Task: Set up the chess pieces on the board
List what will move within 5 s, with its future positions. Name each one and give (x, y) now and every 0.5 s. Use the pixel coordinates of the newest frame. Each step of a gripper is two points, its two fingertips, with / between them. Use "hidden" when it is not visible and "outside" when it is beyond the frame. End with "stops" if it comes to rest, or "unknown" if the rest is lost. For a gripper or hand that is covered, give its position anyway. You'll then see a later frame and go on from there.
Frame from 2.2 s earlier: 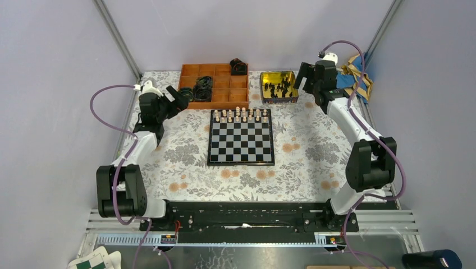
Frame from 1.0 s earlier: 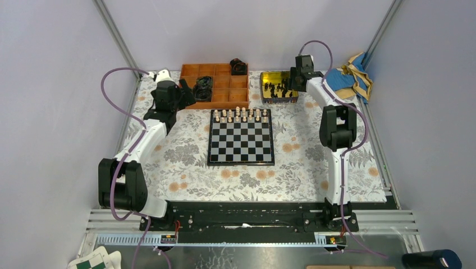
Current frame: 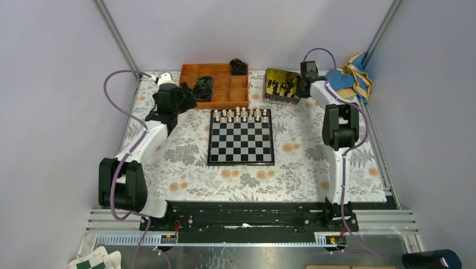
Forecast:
gold tin box: (282, 86) (289, 96) (294, 109) (294, 131) (300, 138) stops
black chess piece: (275, 85) (282, 94) (287, 106) (287, 128) (293, 135) stops
black chess piece: (269, 82) (276, 93) (280, 106) (281, 128) (287, 135) stops
left gripper: (184, 83)/(196, 104) (186, 86)/(199, 107) (187, 90)/(199, 112) (181, 100)/(196, 121) (182, 107)/(198, 128) (186, 110)/(202, 130) (190, 111)/(205, 131) stops
right gripper: (297, 94)/(301, 95) (304, 105)/(309, 107) (310, 120)/(315, 121) (309, 142)/(315, 144) (312, 149)/(318, 151) (312, 147)/(318, 148) (311, 146)/(318, 148) (308, 138)/(318, 140) (299, 133)/(311, 135) (294, 131)/(306, 133) (293, 131)/(304, 133)

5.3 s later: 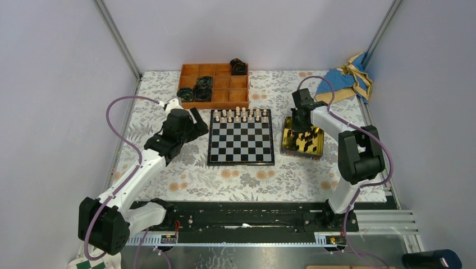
black chess piece: (295, 132) (295, 132) (295, 132) (295, 132) (295, 132) (295, 132) (295, 132) hidden hidden (245, 149) (239, 153)
right gripper: (293, 132)/(302, 133) (293, 130)/(302, 131) (292, 130)/(302, 131) (292, 132)/(302, 133) (292, 133)/(301, 135) (292, 134)/(299, 135) (293, 132)/(298, 134) (293, 128)/(298, 129) (272, 135)/(277, 135) (247, 145)/(252, 145) (236, 152)/(241, 151)

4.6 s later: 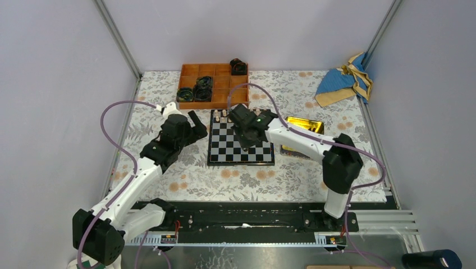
black chess piece: (245, 149) (239, 154) stops
right gripper: (243, 147)/(248, 146) (236, 152)/(241, 151) (234, 155)/(239, 155) (234, 155)/(239, 155) (234, 156)/(240, 155) (233, 158)/(241, 155) (232, 158)/(242, 155) (231, 156)/(242, 152) (233, 157)/(243, 153) (234, 158)/(245, 153) (253, 132)/(265, 132)

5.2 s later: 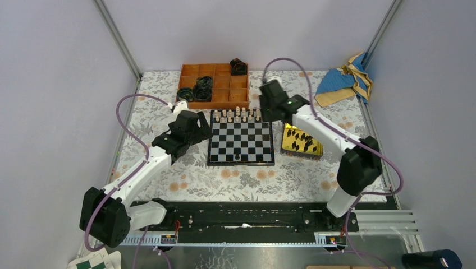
left gripper: (201, 112)/(211, 135) (201, 111)/(211, 135) (203, 110)/(211, 134) (204, 111)/(213, 135) (205, 111)/(213, 135) (205, 111)/(213, 135) (205, 111)/(213, 135) (204, 111)/(213, 134) (201, 109)/(211, 133) (192, 108)/(206, 131) (180, 109)/(198, 132)
right gripper: (263, 120)/(274, 122) (283, 124)/(294, 125) (285, 126)/(295, 127) (286, 128)/(294, 129) (286, 129)/(293, 130) (286, 131)/(292, 132) (287, 131)/(292, 131) (288, 129)/(292, 129) (274, 127)/(279, 127) (252, 130)/(257, 130) (228, 139)/(233, 139)

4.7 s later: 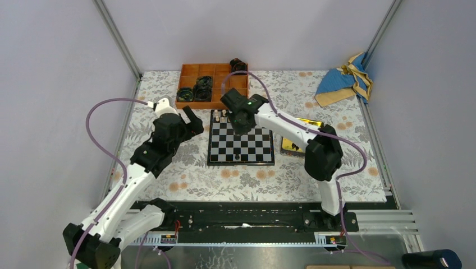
left gripper: (186, 107)/(202, 131) (176, 111)/(195, 133) (174, 113)/(194, 135) (175, 113)/(194, 136) (177, 113)/(195, 135) (179, 109)/(197, 132) (186, 102)/(202, 127) (205, 103)/(214, 129) (227, 118)/(230, 145) (227, 133)/(229, 151) (226, 148)/(229, 157)
right gripper: (239, 134)/(244, 134) (218, 144)/(223, 143) (219, 151)/(224, 151) (221, 155)/(226, 154) (219, 155)/(227, 154) (218, 149)/(229, 147) (240, 125)/(251, 123) (277, 120)/(289, 120) (286, 120)/(298, 121) stops

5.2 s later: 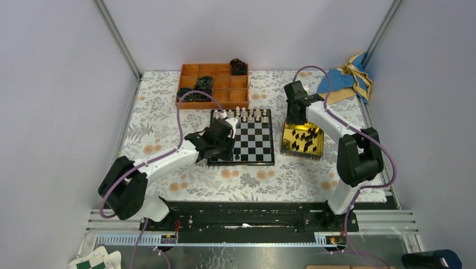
left gripper: (226, 154)/(228, 159) (224, 155)/(226, 159) (223, 155)/(225, 159) (222, 154)/(224, 159) (228, 144)/(230, 154) (239, 123)/(237, 145) (238, 118)/(236, 142) (237, 118)/(235, 143) (235, 117)/(233, 143) (226, 112)/(226, 138) (216, 106)/(219, 134)
right gripper: (289, 123)/(300, 124) (289, 124)/(300, 125) (289, 124)/(301, 125) (290, 124)/(301, 125) (290, 124)/(302, 125) (290, 125)/(301, 126) (290, 129)/(299, 130) (290, 129)/(297, 130) (291, 128)/(296, 129) (282, 125)/(288, 125) (273, 123)/(278, 123)

